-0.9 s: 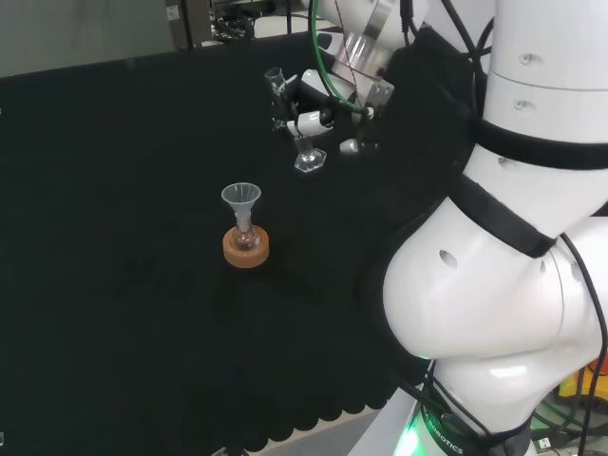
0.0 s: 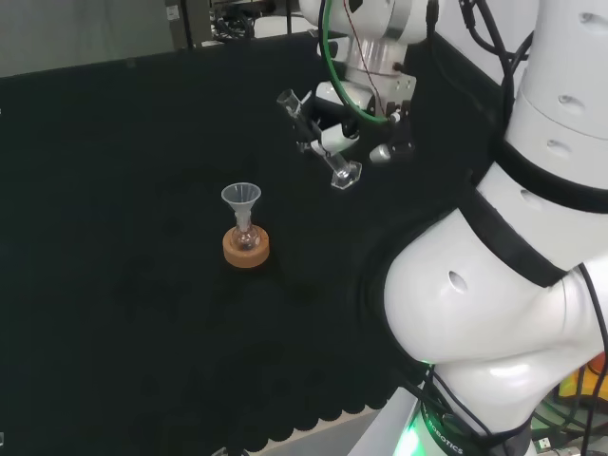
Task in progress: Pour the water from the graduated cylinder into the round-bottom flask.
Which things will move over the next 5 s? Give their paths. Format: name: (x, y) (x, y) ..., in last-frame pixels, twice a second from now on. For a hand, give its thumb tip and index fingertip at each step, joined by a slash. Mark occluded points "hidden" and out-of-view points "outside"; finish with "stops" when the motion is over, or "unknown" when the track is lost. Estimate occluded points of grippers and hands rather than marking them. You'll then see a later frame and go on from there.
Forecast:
clear graduated cylinder: (317, 138) (307, 132) (337, 184) (329, 189) (320, 192) (317, 190) (311, 188) (307, 186) (306, 183) stops
white and black robot hand: (313, 147)/(301, 116) (301, 142)/(288, 110) (331, 194)/(313, 171) (324, 198)/(301, 177) (316, 201)/(291, 181) (312, 200)/(287, 181) (306, 198)/(280, 181) (301, 196)/(275, 180) (300, 194)/(272, 180) stops

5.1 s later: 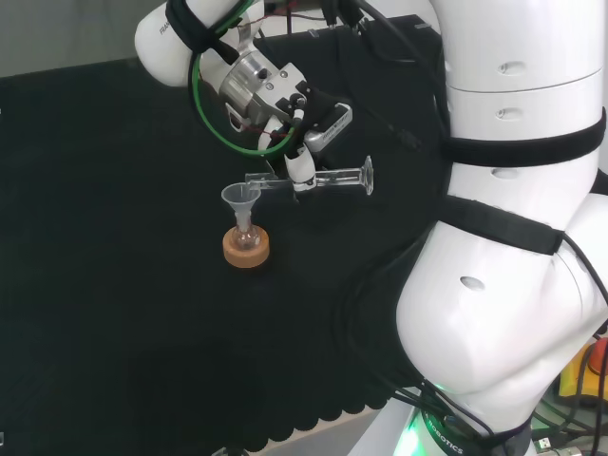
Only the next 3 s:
clear graduated cylinder: (309, 179) (310, 176) (311, 173) (311, 170) (309, 168) (306, 168) (304, 167)
white and black robot hand: (303, 190)/(274, 177) (305, 188)/(275, 175) (306, 186)/(276, 173) (306, 184)/(276, 171) (304, 182)/(275, 169) (301, 180)/(273, 165) (298, 179)/(272, 162)

